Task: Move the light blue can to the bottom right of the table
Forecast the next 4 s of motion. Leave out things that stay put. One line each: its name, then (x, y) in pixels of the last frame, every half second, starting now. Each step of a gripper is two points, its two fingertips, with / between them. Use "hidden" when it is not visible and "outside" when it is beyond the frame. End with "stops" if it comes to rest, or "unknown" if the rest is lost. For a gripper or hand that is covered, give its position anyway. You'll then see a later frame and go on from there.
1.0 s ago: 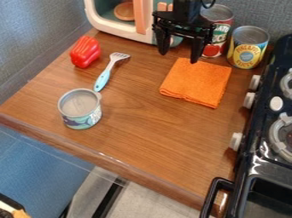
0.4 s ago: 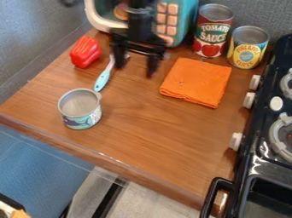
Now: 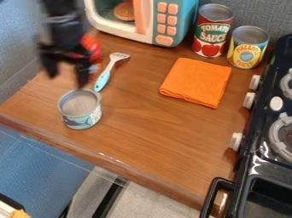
light blue can: (80, 109) (80, 109) (80, 109) (81, 119) (81, 123) (81, 124) (84, 125) (107, 134) (138, 145)
black robot gripper: (52, 78)/(81, 87) (14, 86)/(41, 97) (24, 82)/(49, 93) (53, 84)/(77, 97) (53, 87)/(78, 101) (34, 90)/(60, 104) (29, 102)/(56, 115) (53, 116)/(80, 130) (80, 127)/(109, 141)

